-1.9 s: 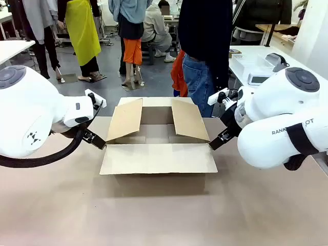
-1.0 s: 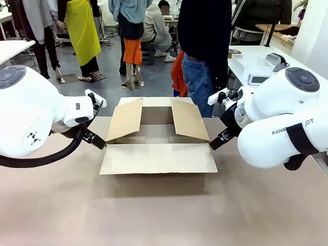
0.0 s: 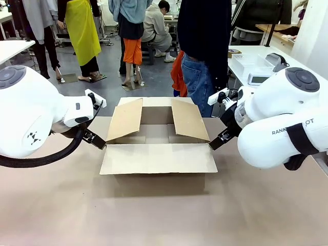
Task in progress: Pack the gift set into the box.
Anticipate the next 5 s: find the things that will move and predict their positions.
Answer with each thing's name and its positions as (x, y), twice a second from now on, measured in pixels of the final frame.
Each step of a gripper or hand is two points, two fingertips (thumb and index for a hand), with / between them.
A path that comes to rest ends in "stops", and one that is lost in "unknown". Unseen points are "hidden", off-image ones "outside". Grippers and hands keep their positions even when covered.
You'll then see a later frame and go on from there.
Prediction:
grey CAMPUS pencil pouch: (277, 63) (277, 63) (277, 63) (277, 63) (277, 63) (264, 60) (248, 57) (249, 61) hidden hidden hidden
hand on the left: outside (227, 98)/(217, 101) (227, 98)/(217, 101) (225, 99)/(215, 102) (224, 99)/(213, 102) (223, 99)/(213, 102) (224, 98)/(214, 101) outside outside (216, 99)/(210, 102) outside
hand on the right: outside outside outside outside (277, 58)/(283, 54) (265, 56)/(271, 52) (247, 54)/(253, 50) (242, 62)/(248, 58) outside outside outside
robot's left gripper: (102, 148)/(84, 136) (90, 127)/(70, 118) (24, 84)/(13, 90) outside outside (25, 96)/(21, 108) (117, 108)/(101, 115) (123, 115)/(105, 120) (140, 108)/(117, 110) (151, 114)/(128, 113) (148, 119)/(125, 114)
robot's right gripper: (229, 134)/(212, 146) (252, 123)/(234, 132) (315, 124)/(307, 110) outside outside (327, 130)/(321, 111) (228, 107)/(211, 99) (214, 107)/(196, 103) (207, 116)/(186, 116) stops

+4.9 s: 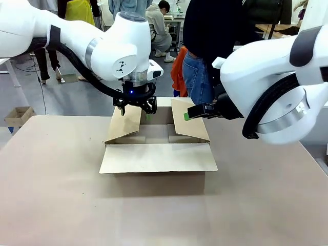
hand on the left: outside outside outside outside (215, 101)/(207, 103) (218, 100)/(212, 103) (219, 100)/(212, 103) outside outside (217, 101)/(208, 105) (222, 99)/(212, 103)
hand on the right: outside (243, 48)/(248, 47) (250, 45)/(255, 44) (254, 44)/(260, 43) outside outside (244, 53)/(250, 52) outside outside outside outside
robot's left gripper: (149, 119)/(126, 114) (144, 119)/(122, 113) (142, 119)/(119, 114) (138, 111)/(115, 106) (114, 105)/(90, 103) (94, 113)/(69, 119) (93, 115)/(71, 124) stops
robot's right gripper: (207, 117)/(186, 117) (207, 117)/(186, 117) (207, 117)/(186, 117) (207, 117)/(186, 117) (207, 117)/(186, 117) (207, 117)/(186, 117) (207, 117)/(186, 117) (211, 123)/(190, 128) (194, 105)/(171, 115) (184, 103)/(165, 117) (183, 116)/(163, 128)

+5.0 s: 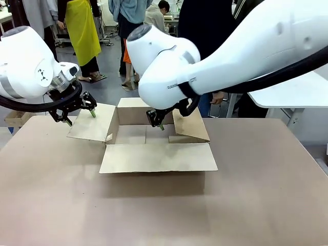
white plastic basket: hidden hidden hidden hidden hidden (242, 65) (234, 72) (228, 79) (222, 76) (189, 74) (163, 107)
grey CAMPUS pencil pouch: hidden hidden hidden hidden hidden (238, 59) (229, 66) (224, 72) (218, 70) (190, 66) (166, 97)
white digital clock: hidden hidden hidden hidden hidden (245, 64) (236, 72) (229, 80) (218, 77) (180, 73) (152, 108)
hand on the left: (222, 99)/(212, 103) outside outside outside outside (230, 58)/(235, 69) (219, 63)/(225, 73) (210, 69)/(214, 79) (197, 63)/(197, 76) (160, 54)/(154, 64) (128, 89)/(122, 95)
hand on the right: outside outside outside (241, 42)/(249, 42) (241, 46)/(250, 48) (241, 50)/(251, 54) (238, 57)/(248, 63) (240, 62)/(248, 71) (242, 61)/(247, 70) (222, 61)/(226, 71) (199, 94)/(204, 100)
robot's right gripper: (183, 116)/(163, 128) (189, 119)/(170, 129) (204, 113)/(184, 124) (220, 105)/(198, 114) (238, 109)/(213, 113) (246, 121)/(222, 118) (245, 129)/(223, 125) stops

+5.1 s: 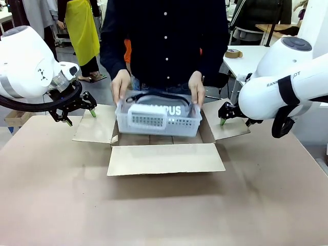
white plastic basket: (159, 115) (159, 130) stops
grey CAMPUS pencil pouch: (161, 106) (162, 127) stops
white digital clock: (148, 117) (149, 138) stops
hand on the left: (122, 98)/(116, 104) (137, 120)/(118, 129) outside outside outside outside outside outside (84, 92)/(96, 105) (108, 100)/(113, 115) (123, 124)/(114, 138)
hand on the right: (195, 103)/(200, 107) (189, 118)/(199, 127) outside outside outside outside outside outside (233, 81)/(220, 95) (208, 97)/(207, 105) (192, 108)/(204, 114)
robot's left gripper: (94, 116)/(71, 124) (94, 116)/(71, 124) (94, 116)/(71, 124) (93, 111)/(72, 121) (93, 111)/(72, 121) (94, 107)/(73, 120) (84, 88)/(70, 104) (27, 91)/(42, 111) (25, 89)/(42, 110) stops
robot's right gripper: (245, 127)/(223, 123) (245, 127)/(223, 123) (245, 127)/(223, 123) (246, 119)/(224, 111) (246, 119)/(224, 111) (246, 116)/(225, 107) (256, 111)/(240, 96) (293, 118)/(297, 96) (295, 123)/(299, 100) (297, 121)/(301, 98) (296, 121)/(301, 98)

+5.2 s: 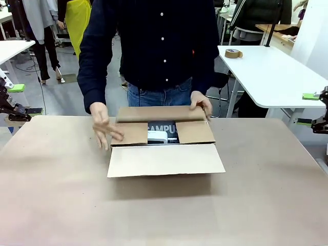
brown cardboard box: (162, 137) (162, 137) (162, 140) (160, 154) (156, 154) stops
hand on the left: (122, 137)/(107, 149) (107, 144)/(113, 160) (133, 127)/(126, 145) (139, 115)/(121, 126) (141, 113)/(123, 124) (141, 113)/(122, 127) stops
hand on the right: (192, 108)/(209, 116) (185, 111)/(199, 116) (171, 117)/(182, 118) (184, 139)/(199, 150) (182, 136)/(196, 152) (178, 115)/(190, 128) stops
robot's left gripper: (24, 90)/(40, 111) (24, 90)/(40, 111) (24, 90)/(40, 111) (24, 90)/(40, 111) (24, 90)/(40, 111) (66, 116)/(82, 130) (73, 139)/(91, 146) (100, 130)/(111, 124) (113, 136)/(119, 116) (124, 145)/(129, 123) (141, 146)/(144, 125)
robot's right gripper: (296, 121)/(301, 98) (296, 121)/(301, 98) (296, 121)/(301, 98) (296, 121)/(301, 98) (295, 121)/(300, 98) (237, 116)/(237, 99) (214, 118)/(215, 107) (177, 118)/(177, 126) (174, 112)/(173, 124) (165, 130)/(170, 146) (169, 134)/(173, 151)

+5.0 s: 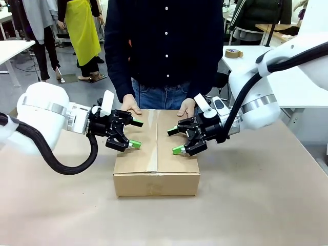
brown tape roll: (233, 53) (233, 53) (233, 53) (233, 53) (233, 53) (233, 53) (234, 53) (221, 56) (188, 64) (164, 69) (167, 84)
hand on the left: (141, 113)/(122, 127) (141, 114)/(122, 127) (141, 114)/(122, 127) (148, 112)/(135, 121) (166, 106)/(159, 109) (183, 99)/(175, 102) (200, 87)/(192, 91) (204, 70)/(201, 75) (185, 59)/(185, 65) (155, 49)/(152, 53) (163, 118)/(158, 124)
hand on the right: (179, 115)/(190, 127) (179, 115)/(190, 127) (179, 115)/(190, 127) (178, 111)/(184, 120) (186, 95)/(187, 98) (212, 68)/(216, 69) (228, 52)/(235, 50) (216, 53)/(224, 54) (186, 53)/(194, 65) (165, 53)/(169, 70) (165, 71)/(172, 81)

